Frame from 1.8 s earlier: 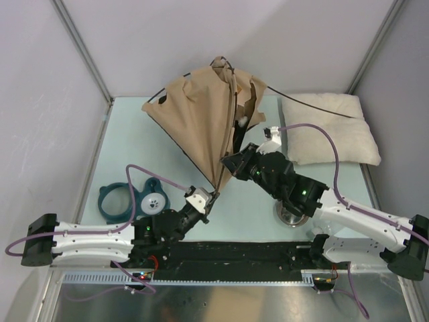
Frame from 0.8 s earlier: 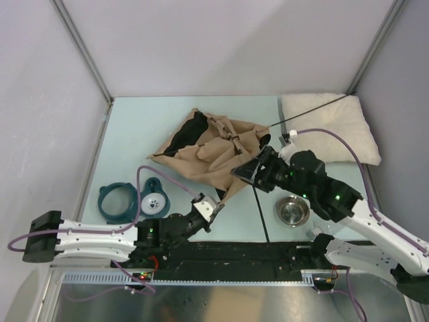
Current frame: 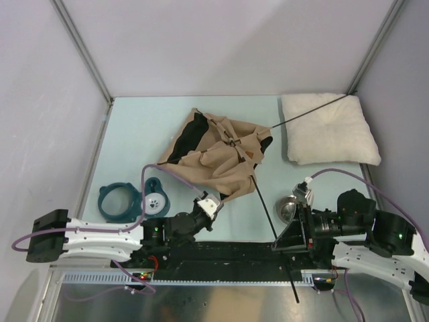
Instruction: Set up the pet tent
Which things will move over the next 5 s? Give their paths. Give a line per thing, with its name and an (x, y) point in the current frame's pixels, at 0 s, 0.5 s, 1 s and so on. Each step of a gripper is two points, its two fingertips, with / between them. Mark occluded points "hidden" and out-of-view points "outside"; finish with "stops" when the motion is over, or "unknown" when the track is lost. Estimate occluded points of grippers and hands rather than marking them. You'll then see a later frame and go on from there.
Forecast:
tan fabric pet tent with black poles: (216, 153) (216, 152) (210, 146) (205, 140) (200, 134) (192, 121) stops
robot's left gripper: (223, 203)/(223, 203) (224, 201)/(224, 201) (225, 201)/(225, 201) (226, 195)/(226, 195) (222, 189)/(222, 189) (221, 192)/(221, 192) (223, 194)/(223, 194) (224, 195)/(224, 195) (222, 195)/(222, 195) stops
robot's right gripper: (270, 246)/(273, 249) (276, 263)/(278, 264) (267, 249)/(267, 249) (230, 218)/(230, 218) (215, 192)/(215, 192) (226, 166)/(226, 166) (219, 158)/(219, 158) (217, 153)/(217, 153) stops

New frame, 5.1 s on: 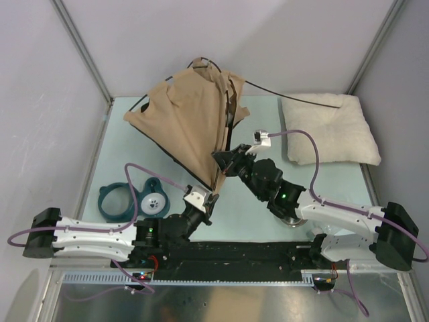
tan fabric pet tent with black poles: (190, 118) (190, 118) (190, 120) (190, 122) (190, 124) (189, 123) (188, 119) (188, 124) (181, 138) stops
robot's left gripper: (219, 196)/(219, 196) (219, 196)/(219, 196) (217, 197)/(217, 197) (217, 200)/(217, 200) (217, 205)/(217, 205) (215, 205)/(217, 206) (207, 205)/(227, 221) (187, 192)/(209, 203) (163, 170)/(189, 177) (151, 166)/(178, 169) (162, 162)/(188, 164)
robot's right gripper: (215, 151)/(215, 151) (214, 152)/(214, 152) (213, 153)/(213, 153) (213, 161)/(213, 161) (211, 168)/(211, 168) (209, 167)/(209, 167) (215, 161)/(215, 161) (217, 172)/(217, 172) (205, 197)/(205, 197) (193, 201)/(209, 192) (228, 165)/(247, 159)

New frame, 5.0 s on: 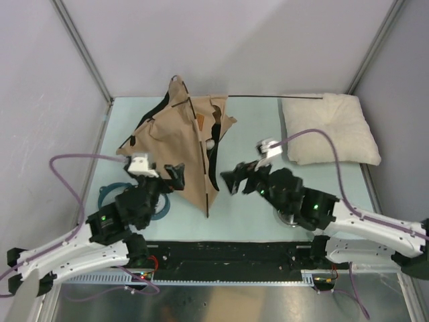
tan fabric pet tent with black poles: (180, 141) (180, 141) (180, 141) (170, 146) (169, 146) (170, 143) (172, 137) (171, 140) stops
robot's left gripper: (158, 163)/(183, 163) (194, 154)/(216, 160) (205, 157)/(211, 158) (187, 161)/(189, 161) (180, 164)/(184, 164) (178, 164)/(184, 165) (169, 160)/(185, 162) (141, 154)/(165, 150) (142, 148)/(164, 143) (141, 136)/(165, 134) (141, 131)/(152, 129)
robot's right gripper: (222, 172)/(240, 165) (271, 135)/(289, 137) (277, 130)/(295, 130) (279, 112)/(297, 110) (277, 109)/(290, 99) (284, 103)/(284, 102) (284, 105)/(284, 105) (282, 124)/(282, 124) (277, 118)/(277, 118) (278, 120)/(278, 120) (277, 125)/(277, 125)

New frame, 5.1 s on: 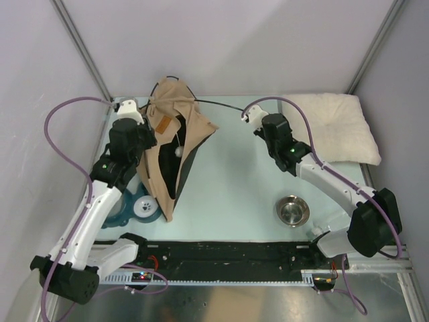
tan fabric pet tent with black poles: (172, 141) (170, 136) (162, 122) (168, 117) (181, 117) (174, 128) (176, 126) (180, 125) (184, 124) (182, 120) (180, 115)
robot's left gripper: (143, 131)/(152, 129) (148, 126)/(148, 126) (138, 117)/(138, 117) (146, 117)/(146, 117) (157, 107)/(157, 107) (168, 106)/(168, 106) (163, 114)/(163, 114) (161, 104)/(161, 104) (161, 117)/(162, 117) (132, 105)/(154, 120) (121, 106)/(149, 115)
robot's right gripper: (277, 126)/(277, 126) (278, 127)/(278, 127) (279, 122)/(279, 122) (293, 140)/(293, 140) (300, 163)/(300, 163) (281, 178)/(295, 171) (274, 170)/(295, 161) (277, 158)/(298, 152) (276, 158)/(296, 152) (271, 162)/(290, 158) (267, 172)/(275, 170)

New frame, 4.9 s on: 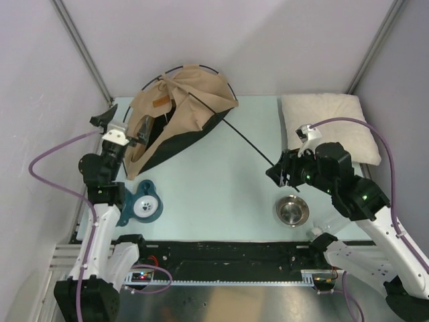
tan fabric pet tent with black poles: (180, 115) (179, 115) (179, 117) (178, 116) (178, 115) (178, 115) (178, 116) (178, 119) (174, 124) (169, 123) (166, 117)
robot's left gripper: (118, 105)/(147, 115) (160, 119)/(181, 126) (192, 122)/(200, 124) (198, 131)/(207, 131) (195, 129)/(201, 128) (195, 129)/(203, 128) (200, 132)/(201, 132) (198, 136)/(198, 136) (190, 151)/(190, 151) (183, 163)/(183, 163) (185, 164)/(185, 164)
robot's right gripper: (267, 171)/(279, 168) (262, 174)/(262, 174) (256, 191)/(256, 191) (254, 188)/(254, 188) (254, 187)/(254, 187) (254, 186)/(254, 186) (254, 187)/(254, 187) (249, 191)/(249, 191) (241, 207)/(241, 207) (211, 210)/(211, 210) (189, 194)/(189, 194)

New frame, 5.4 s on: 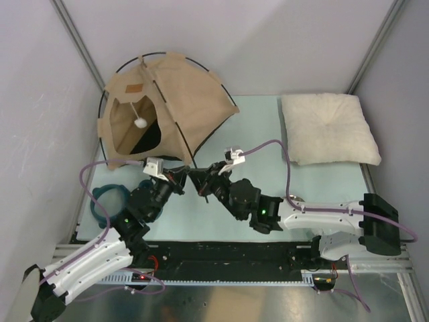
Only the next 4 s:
tan fabric pet tent with black poles: (166, 109) (168, 107) (168, 106) (168, 105) (169, 105) (168, 104) (168, 103) (168, 103) (166, 96)
robot's left gripper: (189, 167)/(189, 167) (195, 172)/(195, 172) (196, 174)/(196, 174) (198, 176)/(198, 176) stops
robot's right gripper: (189, 168)/(189, 168) (191, 152)/(191, 152) (187, 141)/(187, 141) (181, 141)/(181, 141) (179, 139)/(179, 139) (179, 138)/(179, 138) (178, 137)/(178, 137) (178, 137)/(178, 137) (176, 129)/(176, 129)

